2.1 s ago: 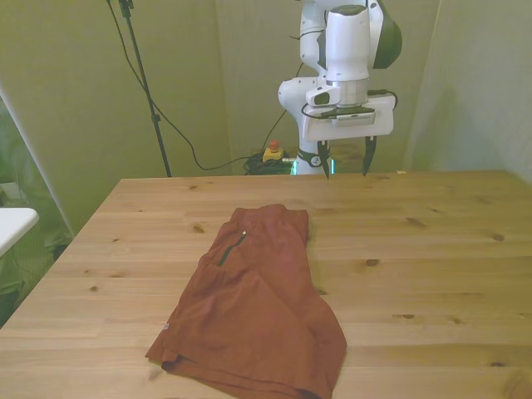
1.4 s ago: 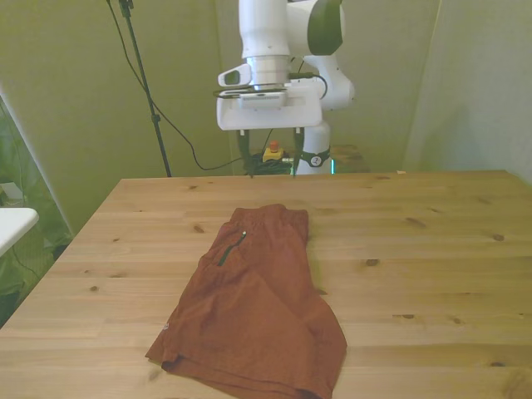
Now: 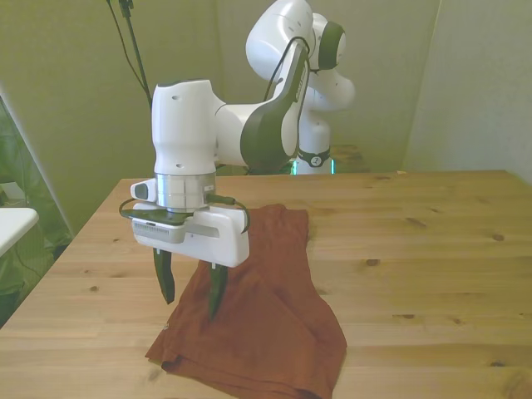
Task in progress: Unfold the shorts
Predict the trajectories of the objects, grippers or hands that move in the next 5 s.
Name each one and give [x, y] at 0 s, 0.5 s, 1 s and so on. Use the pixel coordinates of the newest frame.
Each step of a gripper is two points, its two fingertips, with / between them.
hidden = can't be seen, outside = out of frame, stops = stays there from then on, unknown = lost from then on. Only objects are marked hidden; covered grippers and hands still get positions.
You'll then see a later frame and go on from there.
rust-brown shorts: [254, 309] [254, 309] [255, 309] [256, 309] [255, 309] [253, 310] [258, 312] [294, 315] [314, 319] stops
gripper: [171, 299]/[208, 313] [170, 321]/[206, 337] [181, 328]/[209, 340] [193, 330]/[206, 335] [192, 314]/[193, 315] [238, 273]/[238, 273] [325, 248]/[325, 248] [446, 280]/[446, 280] [464, 314]/[464, 314] [458, 316]/[481, 313] [345, 259]/[389, 256]

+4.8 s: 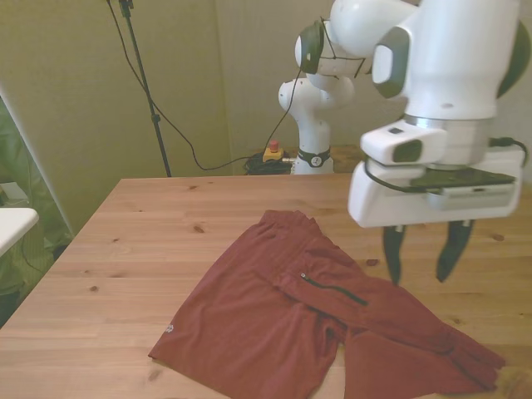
rust-brown shorts: [315, 322] [315, 322] [315, 322] [315, 322] [315, 322] [316, 322] [319, 321] [321, 320] [328, 309] [336, 305] [344, 305]
gripper: [402, 280]/[437, 277] [303, 248]/[352, 245] [247, 238]/[288, 231] [254, 270]/[293, 256] [257, 278]/[294, 263] [263, 276]/[294, 262] [273, 275]/[286, 269] [286, 265]/[286, 264] [381, 205]/[381, 205] [403, 213]/[403, 213] [393, 209]/[393, 209]

